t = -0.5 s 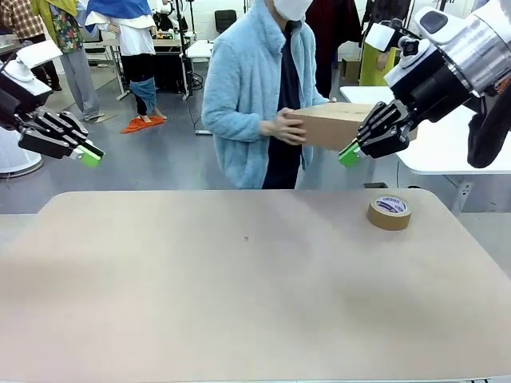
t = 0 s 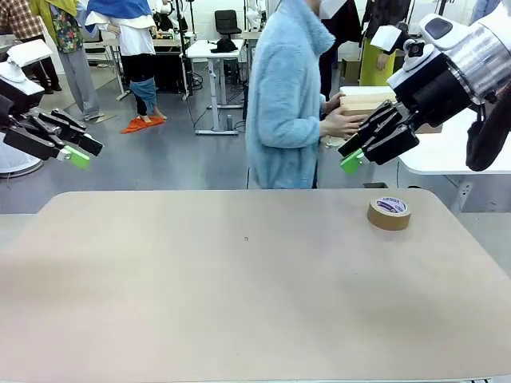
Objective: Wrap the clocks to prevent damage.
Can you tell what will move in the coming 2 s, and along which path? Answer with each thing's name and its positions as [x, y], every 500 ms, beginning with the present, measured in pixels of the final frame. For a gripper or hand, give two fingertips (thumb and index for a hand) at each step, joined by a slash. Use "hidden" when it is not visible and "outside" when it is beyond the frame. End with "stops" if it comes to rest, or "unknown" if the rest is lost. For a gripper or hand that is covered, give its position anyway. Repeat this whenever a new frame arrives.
brown cardboard box: [384, 117] [412, 119] [431, 122] [442, 124] [442, 124]
hand on the right: [339, 101]/[345, 94] [357, 102]/[364, 97] [379, 101]/[387, 97] [392, 109]/[398, 104] [392, 109]/[398, 104]
robot's left gripper: [80, 164]/[99, 148] [80, 163]/[101, 147] [83, 137]/[100, 124] [70, 145]/[81, 129] [70, 148]/[78, 132]
robot's right gripper: [345, 149]/[348, 169] [346, 147]/[349, 167] [351, 124]/[353, 142] [369, 136]/[372, 155] [372, 130]/[373, 150]

